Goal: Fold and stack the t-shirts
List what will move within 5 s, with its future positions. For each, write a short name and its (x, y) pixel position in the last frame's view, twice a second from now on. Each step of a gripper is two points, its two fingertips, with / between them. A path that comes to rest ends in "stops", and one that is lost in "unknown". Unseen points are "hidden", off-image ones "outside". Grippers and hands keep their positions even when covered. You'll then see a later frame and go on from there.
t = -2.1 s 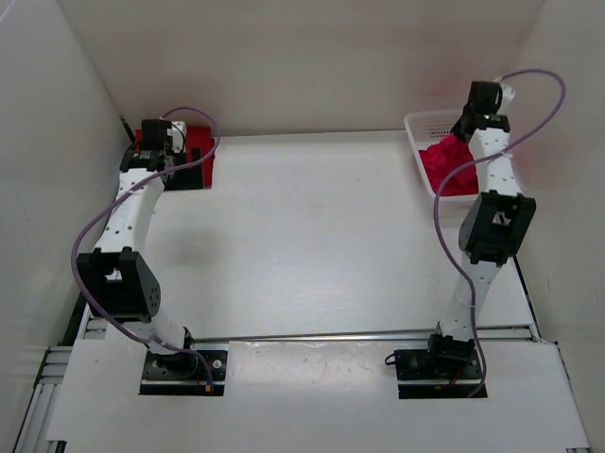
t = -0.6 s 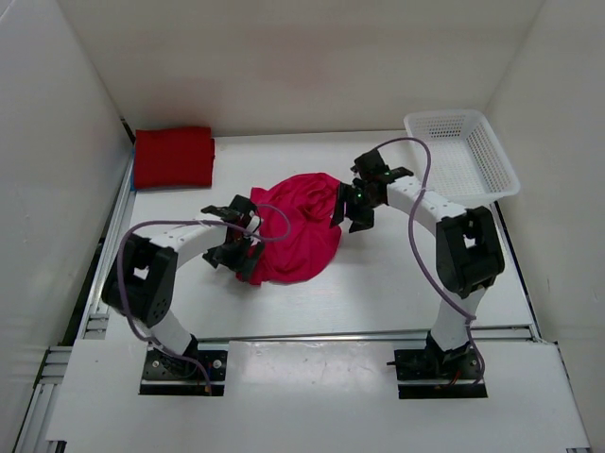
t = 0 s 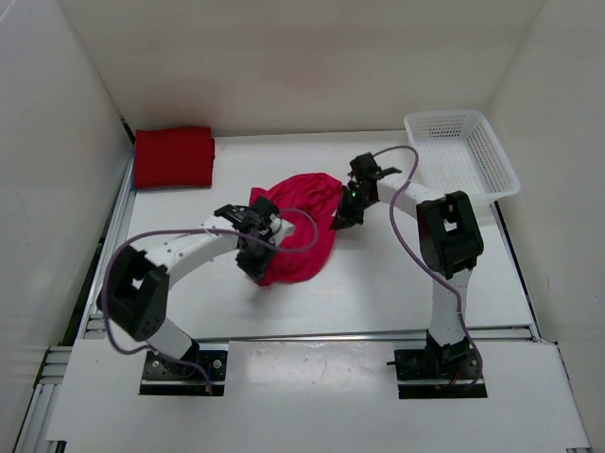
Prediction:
crimson t-shirt: (295, 227) (308, 221) (302, 218) (300, 216) (291, 209) (314, 218) (338, 213) (359, 223) (360, 224) (363, 216) (366, 206)
robot's left gripper: (255, 277)/(261, 281) (236, 214)/(266, 223) (230, 196)/(256, 200) (252, 200)/(253, 200) (165, 151)/(166, 151) (155, 141)/(157, 141) (275, 218)/(277, 219) (313, 231)/(331, 251) (287, 254)/(307, 271) (292, 245)/(312, 260) (294, 244)/(316, 260)
robot's right gripper: (331, 228)/(331, 228) (346, 167)/(363, 175) (304, 273)/(323, 277) (306, 275)/(306, 275) (398, 221)/(398, 221) (421, 214)/(421, 214) (381, 113)/(389, 119) (387, 202)/(405, 212) (372, 285)/(394, 292) (373, 287)/(373, 287) (368, 158)/(368, 158)

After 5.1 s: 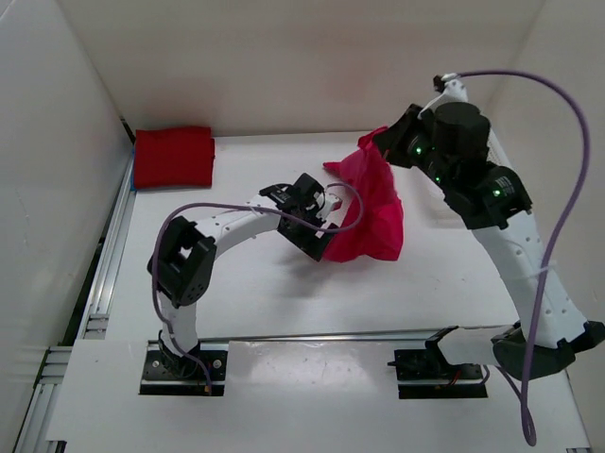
crimson t-shirt: (367, 204) (383, 214) (381, 231) (381, 231) (364, 208) (310, 135) (295, 213) (284, 244) (283, 235) (290, 217) (321, 194)
robot's left gripper: (298, 242)/(320, 259) (303, 253)/(317, 266) (309, 217)/(331, 230) (316, 236)/(329, 243) (309, 220)/(311, 220) (206, 95)/(208, 95) (200, 249)/(202, 249) (190, 280)/(191, 280) (188, 283)/(190, 283) (197, 163)/(199, 163) (186, 157)/(188, 157)
robot's right gripper: (376, 135)/(376, 135) (438, 165)/(438, 165) (434, 255)/(434, 255) (432, 255)/(432, 255) (419, 238)/(419, 238) (440, 117)/(440, 117) (380, 297)/(385, 299) (372, 290)/(388, 299) (375, 293)/(384, 300) (400, 158)/(400, 158) (418, 194)/(418, 194)

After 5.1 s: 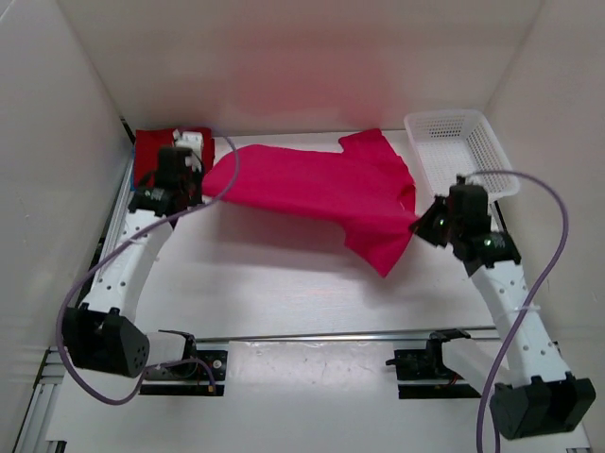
crimson t-shirt: (327, 190) (311, 240) (310, 239) (310, 238) (310, 238) (309, 242) (308, 237) (306, 232) stops
robot's left gripper: (190, 194)/(192, 194) (190, 288)/(192, 288) (188, 285)/(190, 286) (192, 284)/(194, 284) (191, 284)/(192, 284) (179, 287)/(181, 287) (184, 274)/(186, 274) (193, 256)/(195, 256) (193, 252)/(195, 252) (164, 241)/(196, 244) (178, 275)/(208, 274)
robot's right gripper: (411, 225)/(411, 225) (397, 298)/(397, 298) (388, 269)/(398, 275) (379, 287)/(401, 296) (372, 311)/(380, 315) (387, 317)/(387, 317) (400, 267)/(400, 267) (388, 245)/(388, 245) (389, 239)/(389, 239) (386, 225)/(408, 230) (387, 282)/(402, 286)

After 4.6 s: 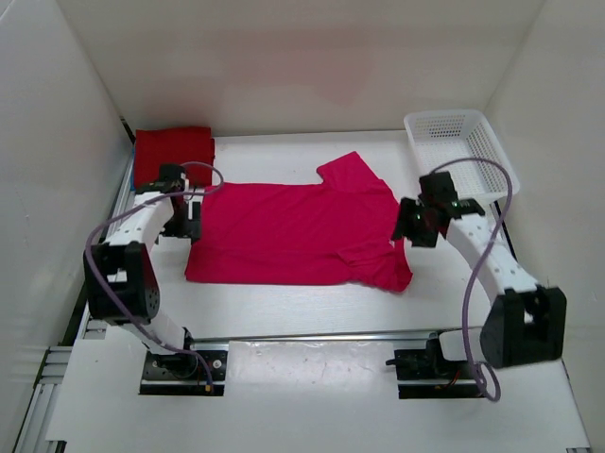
crimson t-shirt: (305, 230) (308, 230) (307, 232) (303, 237) (298, 241) stops
robot's left gripper: (159, 243)/(192, 243) (182, 274)/(208, 273) (197, 274)/(199, 274) (189, 283)/(192, 283) (164, 273)/(191, 275) (278, 232)/(295, 248) (332, 269)/(341, 283) (339, 269)/(346, 280) (339, 272)/(340, 274) (322, 243)/(324, 245) (312, 225)/(329, 240)
robot's right gripper: (392, 239)/(411, 244) (386, 280)/(401, 284) (404, 286)/(404, 286) (401, 291)/(413, 297) (388, 292)/(404, 302) (391, 298)/(391, 298) (391, 298)/(391, 298) (391, 298)/(391, 299) (391, 298)/(392, 299) stops

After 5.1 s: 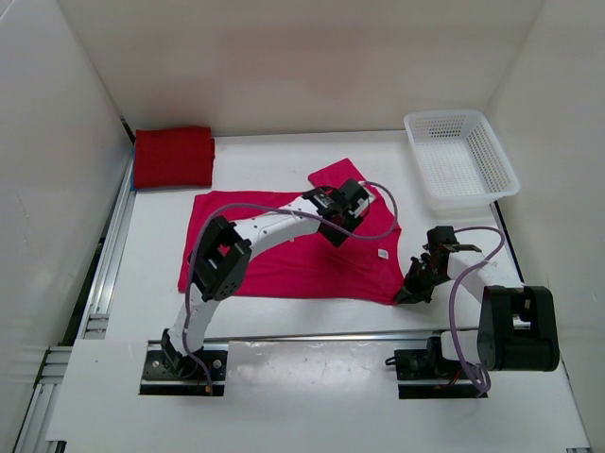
robot's left gripper: (320, 225)/(336, 240) (359, 254)/(370, 268) (359, 254)/(371, 270) (364, 261)/(368, 268) (362, 253)/(365, 256) (357, 232)/(363, 238) (342, 214)/(360, 231) (260, 198)/(284, 210) (180, 257)/(205, 264) (177, 260)/(203, 267) (175, 262)/(203, 269)
robot's right gripper: (395, 301)/(395, 302) (395, 301)/(395, 302) (395, 301)/(395, 302) (394, 302)/(395, 302) (395, 301)/(396, 302) (396, 302)/(396, 302) (392, 300)/(398, 304) (407, 263)/(408, 263) (356, 265)/(356, 265) (352, 248)/(352, 248) (366, 222)/(366, 222)

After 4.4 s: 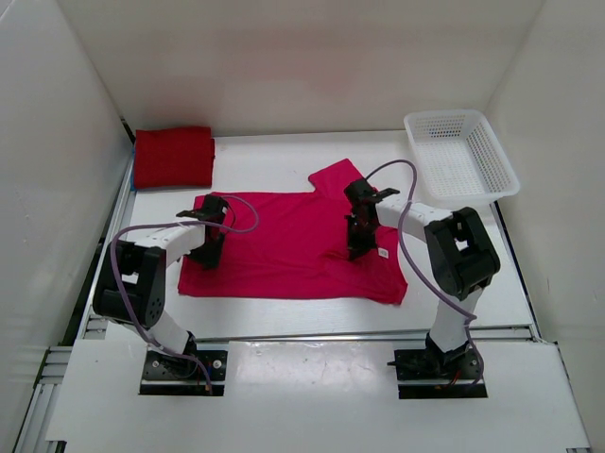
crimson t-shirt: (298, 241) (298, 241) (298, 241) (298, 241) (297, 241) (295, 255) (294, 272) stops
robot's left gripper: (178, 260)/(204, 267) (176, 262)/(203, 268) (162, 252)/(195, 255) (152, 289)/(185, 288) (181, 287)/(183, 287) (172, 305)/(173, 305) (147, 330)/(176, 333) (160, 235)/(186, 232) (170, 241)/(195, 237) (168, 240)/(193, 234) (172, 234)/(197, 229)
robot's right gripper: (352, 257)/(352, 257) (362, 227)/(362, 227) (373, 221)/(392, 227) (383, 296)/(406, 307) (388, 296)/(388, 296) (401, 301)/(401, 301) (403, 304)/(418, 317) (334, 172)/(353, 177) (335, 184)/(352, 190) (335, 181)/(346, 186) (338, 183)/(338, 183)

